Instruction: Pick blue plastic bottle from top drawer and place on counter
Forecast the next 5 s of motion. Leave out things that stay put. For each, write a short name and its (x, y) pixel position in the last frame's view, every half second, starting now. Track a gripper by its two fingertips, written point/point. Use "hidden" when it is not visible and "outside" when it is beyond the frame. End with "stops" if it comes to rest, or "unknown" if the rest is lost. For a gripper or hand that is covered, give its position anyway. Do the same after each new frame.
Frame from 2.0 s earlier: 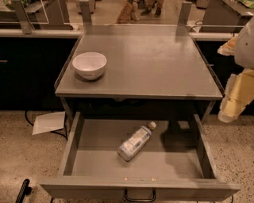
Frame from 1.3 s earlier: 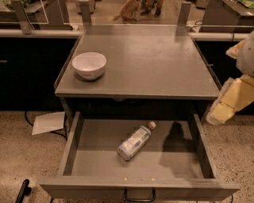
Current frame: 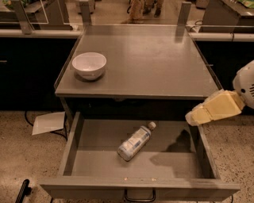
yellow-fingered robot gripper: (189, 120)/(242, 78) (173, 115)/(222, 82) (157, 110)/(202, 86) (154, 113)/(199, 95) (143, 120)/(187, 107) (135, 125)/(177, 116) (130, 124)/(171, 115) (127, 123)/(167, 117) (125, 124)/(165, 119) (122, 127)/(162, 134) (118, 131)/(159, 136)

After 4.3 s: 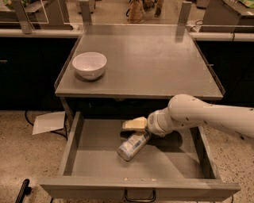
clear plastic bottle with blue label: (136, 142) (136, 142) (137, 142) (138, 142) (137, 143) (134, 143) (130, 146) (128, 152) (133, 153) (138, 148) (140, 133)
yellow-fingered robot gripper: (123, 126)/(162, 133) (120, 130)/(160, 135) (122, 132)/(155, 137) (127, 134)/(149, 138) (128, 135)/(146, 138) (127, 134)/(144, 138) (123, 135)/(139, 137) (121, 138)/(136, 139) (125, 140)/(140, 141) (129, 136)/(145, 136) (130, 121)/(146, 122)

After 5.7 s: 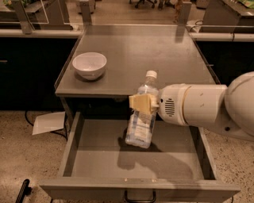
clear plastic bottle with blue label: (143, 113) (141, 112) (142, 103) (144, 84) (145, 70) (146, 62) (145, 53) (146, 56) (147, 58) (146, 58) (142, 58)
yellow-fingered robot gripper: (131, 101)/(148, 102) (130, 101)/(147, 101) (131, 91)/(148, 92) (132, 72)/(150, 74) (134, 59)/(151, 60) (135, 52)/(152, 53) (134, 43)/(151, 45) (135, 45)/(153, 47) (137, 47)/(154, 49) (136, 47)/(155, 49) (131, 47)/(158, 48)

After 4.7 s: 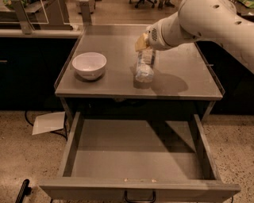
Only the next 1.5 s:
clear plastic bottle with blue label: (146, 58) (140, 58) (179, 75) (219, 91)
yellow-fingered robot gripper: (136, 48)/(155, 49) (130, 47)/(160, 47) (124, 46)/(165, 42) (119, 46)/(169, 39)

